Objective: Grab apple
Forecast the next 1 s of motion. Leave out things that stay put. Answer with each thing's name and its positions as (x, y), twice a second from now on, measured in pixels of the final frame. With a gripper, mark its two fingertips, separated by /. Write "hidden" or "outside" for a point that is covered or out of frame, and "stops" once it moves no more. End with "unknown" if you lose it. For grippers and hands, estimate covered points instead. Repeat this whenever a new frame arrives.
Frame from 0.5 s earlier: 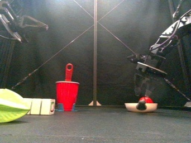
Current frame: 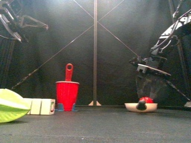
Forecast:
right gripper: (140, 99)/(154, 101) (141, 103)/(155, 104) (141, 105)/(155, 106)

